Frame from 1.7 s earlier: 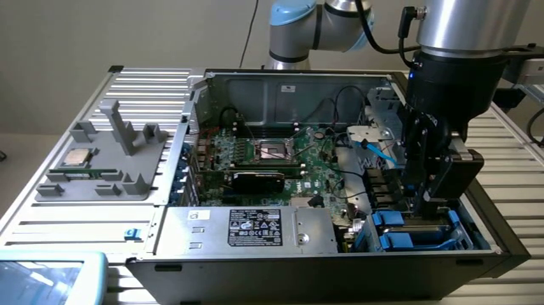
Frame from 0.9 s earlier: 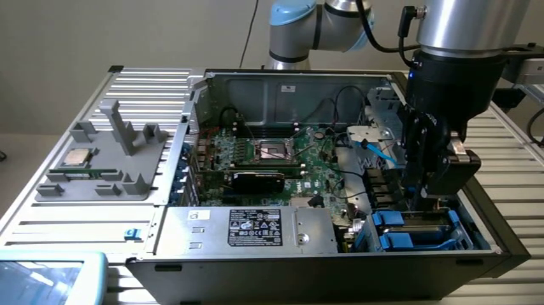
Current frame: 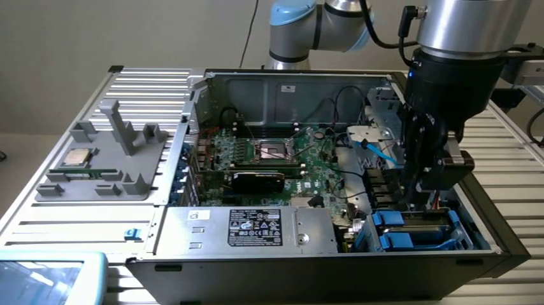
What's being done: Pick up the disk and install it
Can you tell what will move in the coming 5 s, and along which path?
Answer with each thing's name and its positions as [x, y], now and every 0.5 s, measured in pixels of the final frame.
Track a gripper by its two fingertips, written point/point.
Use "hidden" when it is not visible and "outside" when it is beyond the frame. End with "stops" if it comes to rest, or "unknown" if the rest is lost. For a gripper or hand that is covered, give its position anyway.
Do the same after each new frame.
gripper: [416, 204]/[408, 185] [414, 202]/[408, 186] [413, 200]/[407, 185] [412, 198]/[406, 185] stops

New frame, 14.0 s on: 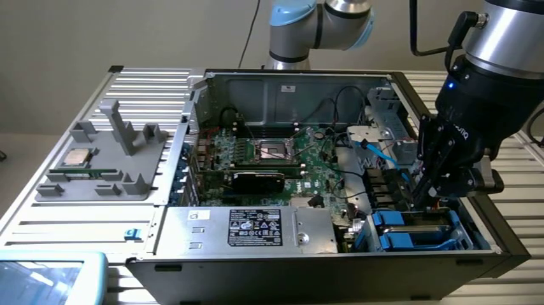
gripper: [424, 204]/[422, 200] [423, 205]/[421, 201] [422, 206]/[420, 203] [422, 208]/[420, 204] [423, 209]/[421, 205] [423, 209]/[421, 206] [424, 210]/[422, 206] [423, 212]/[421, 208] stops

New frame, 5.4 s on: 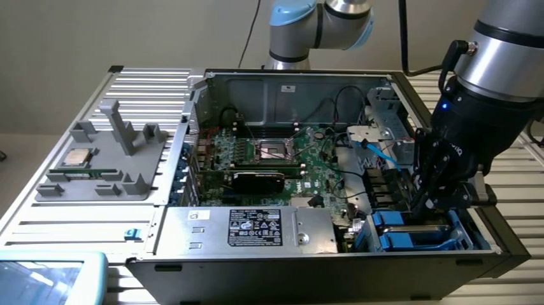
gripper: [420, 216]/[418, 212] [420, 216]/[418, 213] [420, 217]/[418, 213] [420, 217]/[418, 212] [424, 223]/[415, 207] [428, 224]/[415, 201] [435, 216]/[422, 192] [441, 210]/[426, 186] stops

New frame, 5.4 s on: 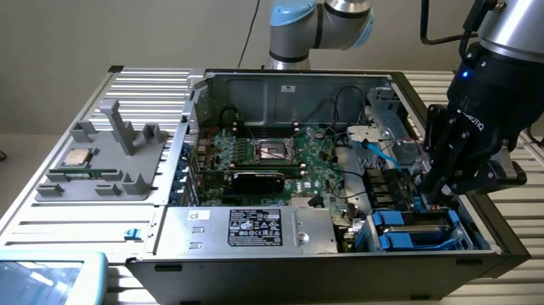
gripper: [438, 207]/[428, 190] [433, 200]/[432, 197] [434, 197]/[433, 197] [435, 195]/[435, 195] [434, 195]/[434, 194] [432, 195]/[432, 194] [432, 195]/[432, 194] [431, 194]/[431, 194] [429, 194]/[429, 194] stops

